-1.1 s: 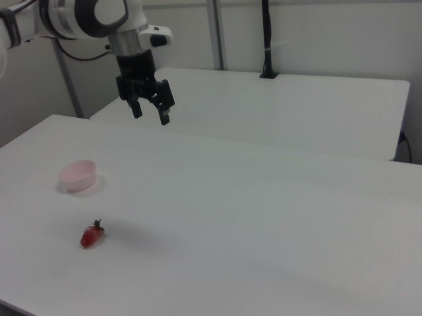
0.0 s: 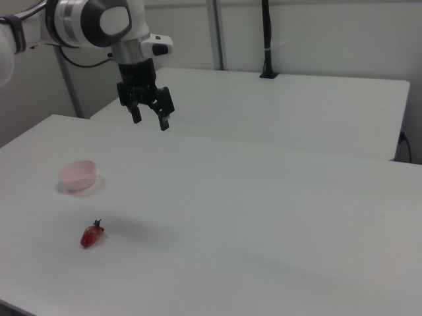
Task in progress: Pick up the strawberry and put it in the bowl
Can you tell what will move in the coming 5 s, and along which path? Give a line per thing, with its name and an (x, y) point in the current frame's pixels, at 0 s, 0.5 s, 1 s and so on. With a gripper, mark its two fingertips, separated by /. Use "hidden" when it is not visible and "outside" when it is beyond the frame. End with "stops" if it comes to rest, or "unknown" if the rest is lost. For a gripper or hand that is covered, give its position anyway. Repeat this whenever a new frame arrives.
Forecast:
red strawberry: (92, 235) (92, 235) (92, 235) (92, 235) (94, 235) (99, 239) (100, 242) (99, 243) (94, 212) (89, 171) (83, 144)
black robot gripper: (137, 122)/(165, 128) (121, 150)/(150, 154) (98, 182)/(127, 185) (67, 219)/(94, 223) (77, 224)/(102, 230) (78, 223)/(105, 227) (82, 228)/(106, 232) (91, 239)/(108, 244) (89, 210)/(104, 215) (84, 170)/(99, 175) (78, 143)/(92, 148)

